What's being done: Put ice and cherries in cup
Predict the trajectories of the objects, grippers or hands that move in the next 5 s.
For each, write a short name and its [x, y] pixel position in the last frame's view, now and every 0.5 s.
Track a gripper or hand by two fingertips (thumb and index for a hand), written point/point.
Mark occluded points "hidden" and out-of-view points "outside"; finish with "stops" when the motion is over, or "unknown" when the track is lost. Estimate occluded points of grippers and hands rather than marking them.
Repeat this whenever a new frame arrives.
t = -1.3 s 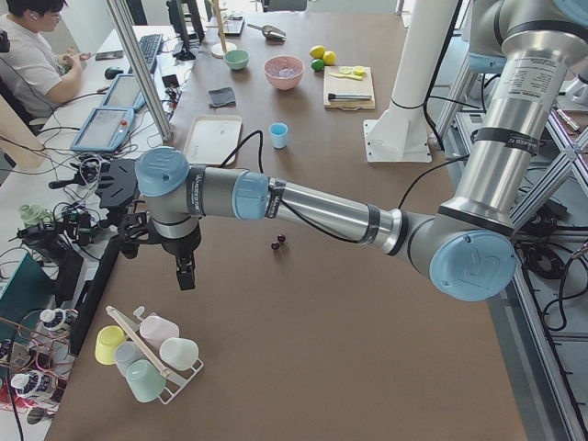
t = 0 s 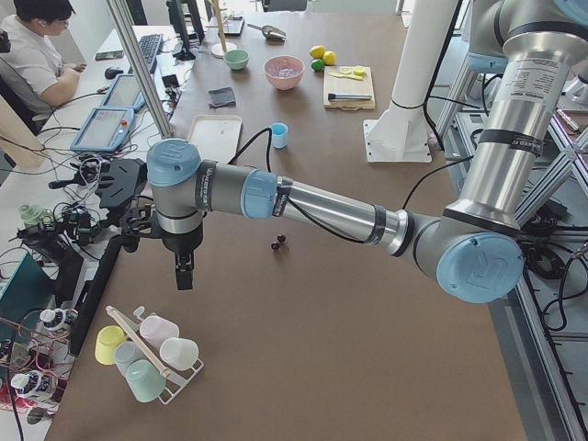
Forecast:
robot's left gripper: [188, 288]/[189, 254] [192, 291]/[193, 257] [192, 286]/[193, 253] [191, 282]/[193, 249] [187, 280]/[188, 247] [187, 276]/[189, 243] [190, 270]/[190, 238] stops
robot's right gripper: [265, 11]/[263, 3] [265, 11]/[262, 3] [262, 17]/[257, 9] [267, 41]/[262, 33] [281, 59]/[276, 51] [288, 68]/[282, 60] [290, 74]/[284, 66] [290, 75]/[285, 69] [290, 75]/[286, 69] [287, 74]/[285, 71] [280, 62]/[278, 59]

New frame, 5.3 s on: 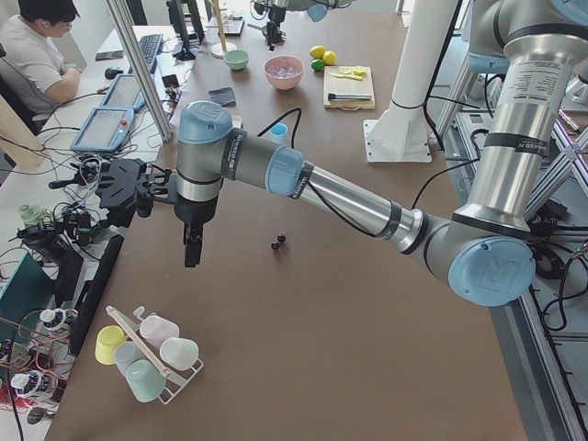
robot's left gripper: [190, 266]/[191, 234] [194, 264]/[195, 232] [198, 263]/[200, 232] [199, 262]/[201, 232] [204, 265]/[206, 235] [205, 267]/[206, 237] [204, 268]/[206, 238] [204, 266]/[206, 235] [204, 263]/[206, 233] [202, 262]/[205, 232] [200, 260]/[203, 230]
robot's right gripper: [271, 51]/[269, 49] [259, 60]/[258, 58] [268, 86]/[266, 84] [275, 111]/[273, 108] [273, 121]/[271, 118] [274, 126]/[271, 122] [274, 119]/[268, 109] [264, 80]/[259, 73] [264, 53]/[261, 47] [269, 48]/[266, 40] [273, 60]/[269, 50]

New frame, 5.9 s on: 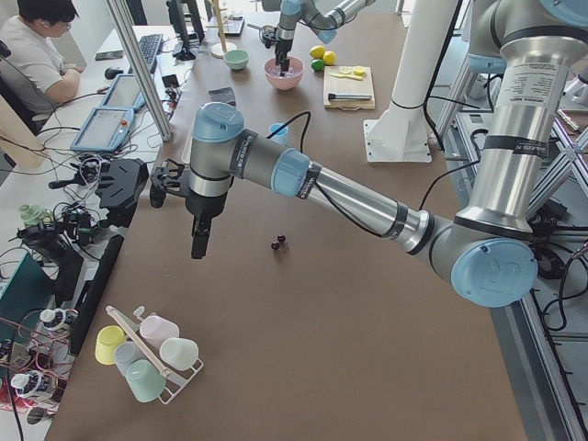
robot's left gripper: [197, 257]/[201, 227] [198, 256]/[202, 226] [198, 254]/[202, 224] [198, 254]/[202, 224] [198, 253]/[202, 223] [197, 247]/[201, 217] [197, 245]/[202, 216] [200, 245]/[205, 216] [201, 246]/[206, 217] [202, 248]/[207, 219] [205, 252]/[209, 222]
robot's right gripper: [281, 76]/[276, 66] [282, 78]/[278, 68] [283, 78]/[279, 68] [282, 76]/[280, 73] [282, 72]/[280, 69] [274, 58]/[273, 55] [261, 55]/[261, 53] [266, 76]/[265, 74] [277, 99]/[276, 97] [278, 112]/[277, 110] [275, 121]/[275, 119]

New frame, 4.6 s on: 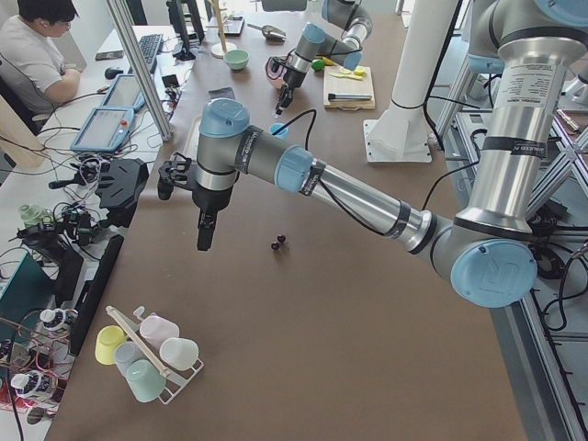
robot's right gripper: [277, 114]/[276, 112] [275, 122]/[275, 119] [277, 124]/[276, 121] [278, 113]/[275, 106] [273, 78]/[269, 72] [277, 58]/[275, 51] [282, 63]/[281, 54] [285, 74]/[283, 64] [286, 79]/[285, 70] stops

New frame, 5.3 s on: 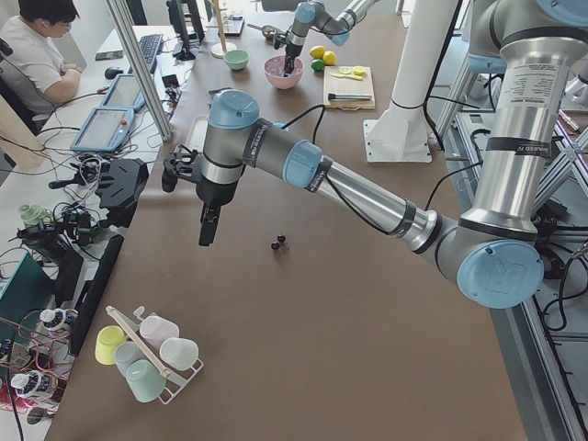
hand on the left: [66, 67]/[73, 65] [66, 67]/[73, 65] [66, 67]/[73, 65] [69, 66]/[77, 63] [93, 56]/[101, 49] [106, 50]/[115, 44] [112, 48]/[122, 45] [113, 53]/[123, 52] [111, 56]/[124, 57] stops
robot's left gripper: [204, 244]/[209, 215] [203, 242]/[208, 213] [204, 239]/[209, 210] [205, 238]/[210, 210] [203, 235]/[209, 207] [204, 234]/[210, 206] [204, 236]/[211, 207] [204, 237]/[210, 209] [196, 224]/[203, 197] [205, 209]/[212, 183] [224, 196]/[232, 174]
robot's right gripper: [284, 77]/[284, 73] [279, 69]/[279, 65] [266, 65]/[266, 62] [261, 76]/[260, 74] [264, 97]/[262, 94] [266, 114]/[264, 110] [275, 123]/[273, 119] [278, 125]/[273, 116] [268, 105]/[262, 96] [249, 58]/[243, 50] [252, 32]/[246, 24]

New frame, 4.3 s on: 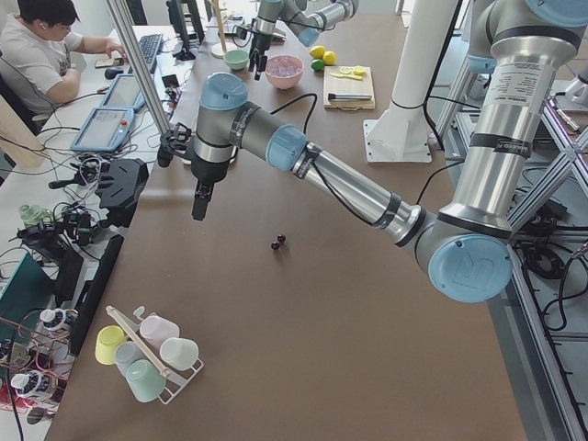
robot's left gripper: [199, 217]/[206, 190] [216, 198]/[223, 174] [237, 201]/[246, 180] [239, 226]/[252, 207] [244, 246]/[258, 227] [252, 255]/[264, 236] [261, 247]/[272, 228] [268, 248]/[278, 231] [272, 249]/[282, 232] [273, 247]/[283, 232] [275, 244]/[282, 234]
robot's right gripper: [255, 77]/[249, 69] [250, 35]/[244, 27] [254, 30]/[249, 22] [253, 30]/[248, 21] [251, 29]/[246, 20] stops

